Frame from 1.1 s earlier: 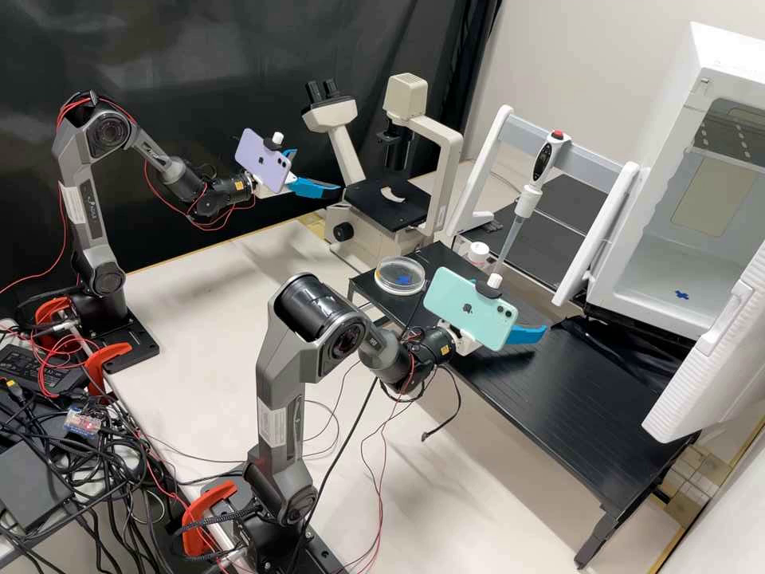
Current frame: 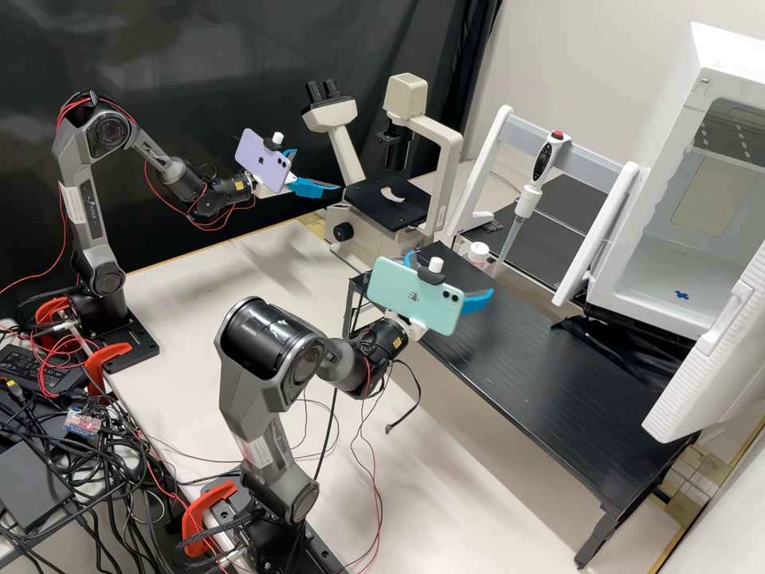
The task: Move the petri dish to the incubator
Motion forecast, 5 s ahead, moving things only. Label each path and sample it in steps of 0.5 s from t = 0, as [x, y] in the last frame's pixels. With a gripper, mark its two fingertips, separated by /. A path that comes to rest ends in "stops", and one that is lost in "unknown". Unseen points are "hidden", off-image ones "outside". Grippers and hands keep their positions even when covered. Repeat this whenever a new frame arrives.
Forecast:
clear petri dish: hidden hidden [400, 275] [400, 275] [400, 275] [400, 275] [502, 295] [604, 314] [668, 307] hidden hidden
robot's right gripper: [491, 294]/[423, 257] [444, 285]/[375, 263] [434, 287]/[395, 273] [434, 285]/[395, 270] [433, 282]/[393, 268] [434, 283]/[394, 269] [510, 315]/[471, 289] [630, 339]/[591, 302] [699, 329]/[660, 289] [724, 313]/[688, 277] [716, 307]/[679, 275]

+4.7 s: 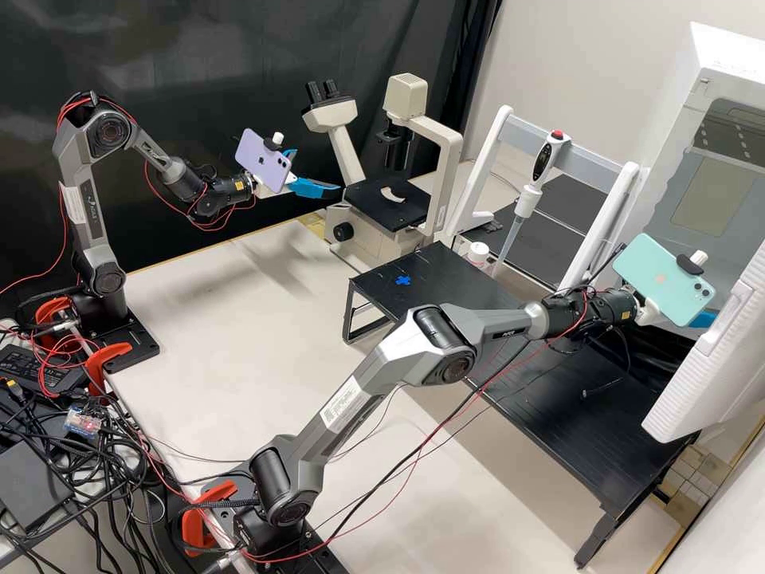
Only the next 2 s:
robot's right gripper: [724, 313]/[688, 278] [714, 307]/[677, 276] [717, 333]/[655, 281] [720, 342]/[659, 285] [677, 334]/[611, 271]

